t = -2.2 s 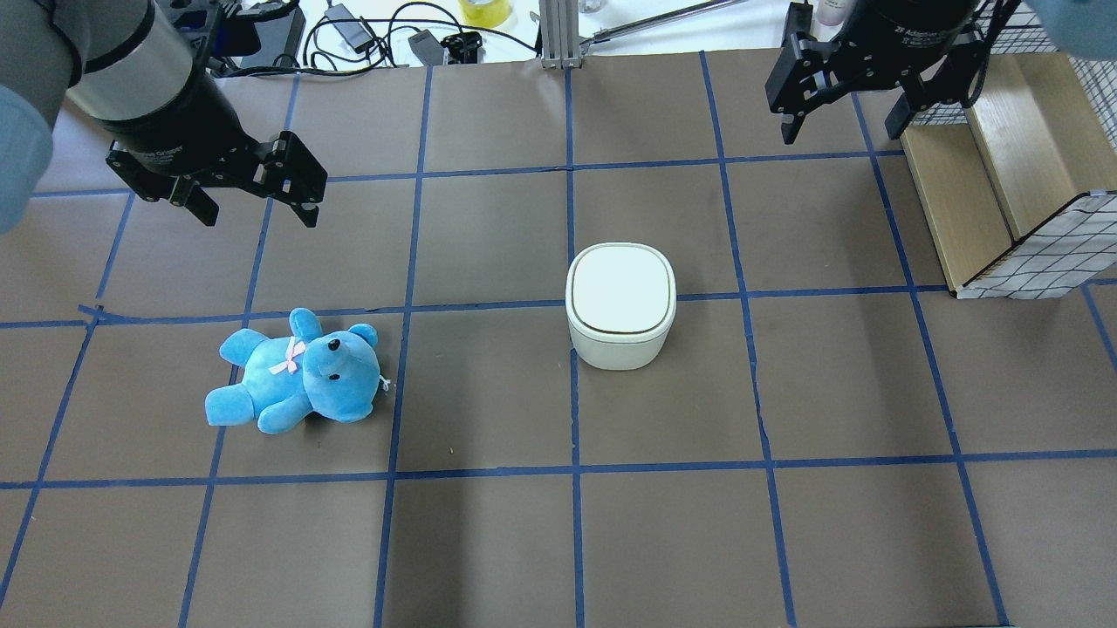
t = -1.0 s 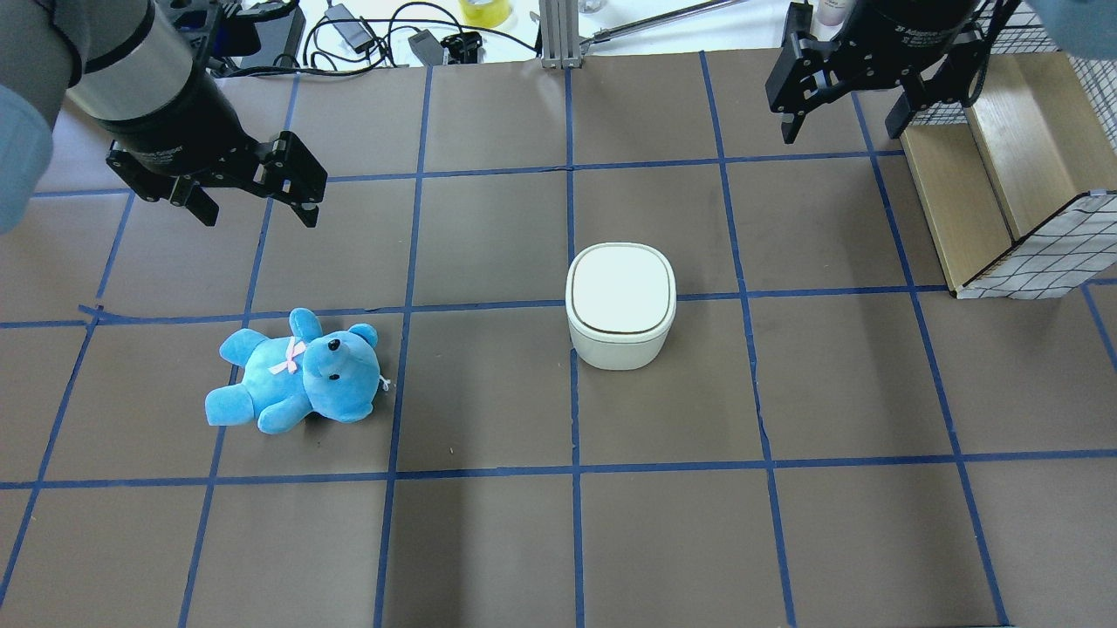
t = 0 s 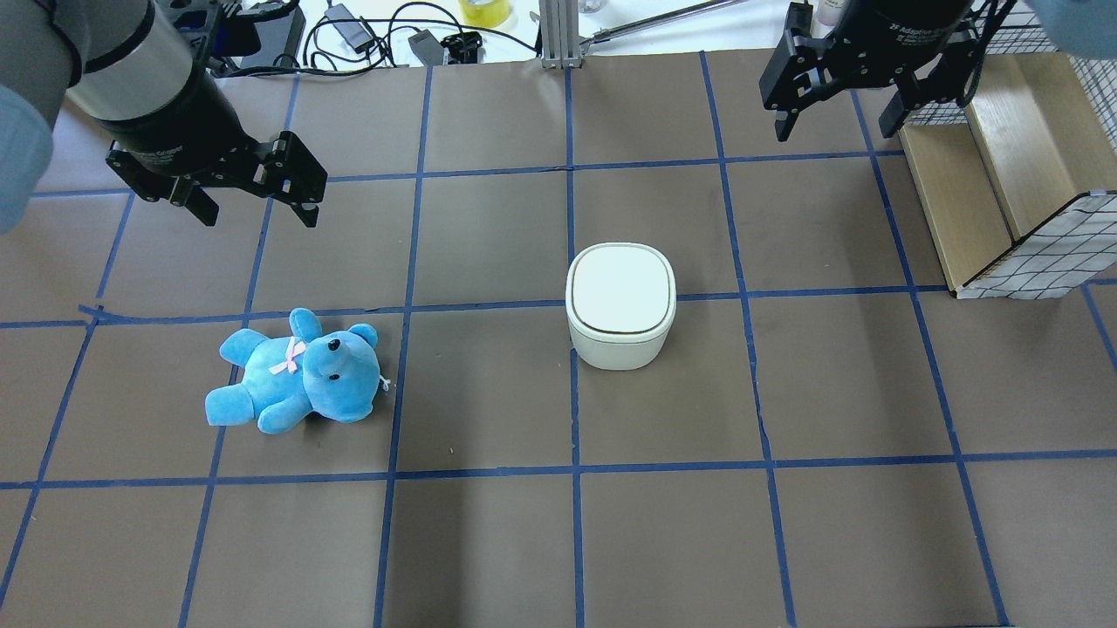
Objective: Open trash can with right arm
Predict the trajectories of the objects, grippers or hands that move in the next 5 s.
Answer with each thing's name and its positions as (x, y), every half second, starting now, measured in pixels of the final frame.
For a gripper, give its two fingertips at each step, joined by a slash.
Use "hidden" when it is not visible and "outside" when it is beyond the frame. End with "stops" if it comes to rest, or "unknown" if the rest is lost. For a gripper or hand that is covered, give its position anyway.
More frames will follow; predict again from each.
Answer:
robot's right gripper: (785, 131)/(881, 129) (738, 150)/(795, 150) (668, 191)/(668, 191) (644, 218)/(644, 218) (644, 232)/(644, 232) (657, 250)/(657, 250) (642, 261)/(642, 261) (632, 284)/(633, 284) (636, 295)/(636, 295) (636, 296)/(637, 296) (638, 278)/(638, 278)

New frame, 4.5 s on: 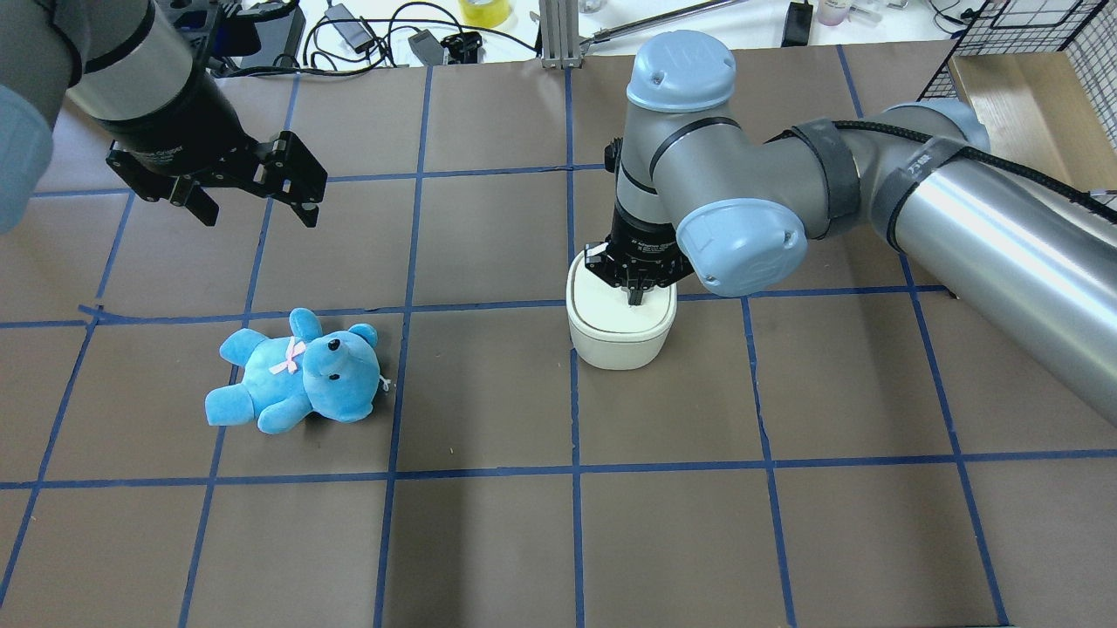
robot's right gripper: (636, 296)/(637, 296) (639, 277)/(639, 277) (664, 253)/(664, 253) (733, 179)/(758, 176) (778, 147)/(846, 129) (774, 157)/(855, 136) (756, 159)/(842, 152) (756, 154)/(843, 150) (766, 160)/(853, 154) (769, 166)/(857, 160) (766, 176)/(855, 172)

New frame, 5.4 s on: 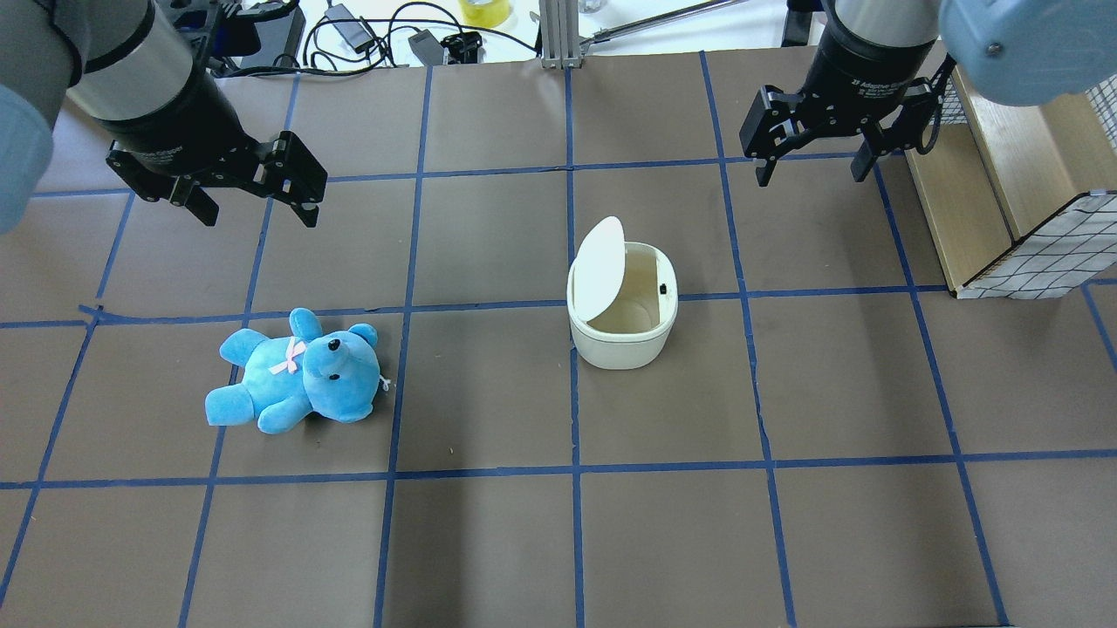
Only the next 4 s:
robot's right gripper: (766, 178)/(854, 174) (767, 175)/(855, 171) (774, 165)/(865, 160) (779, 163)/(872, 159) (779, 163)/(873, 159) (778, 166)/(871, 162) (771, 169)/(863, 166) stops

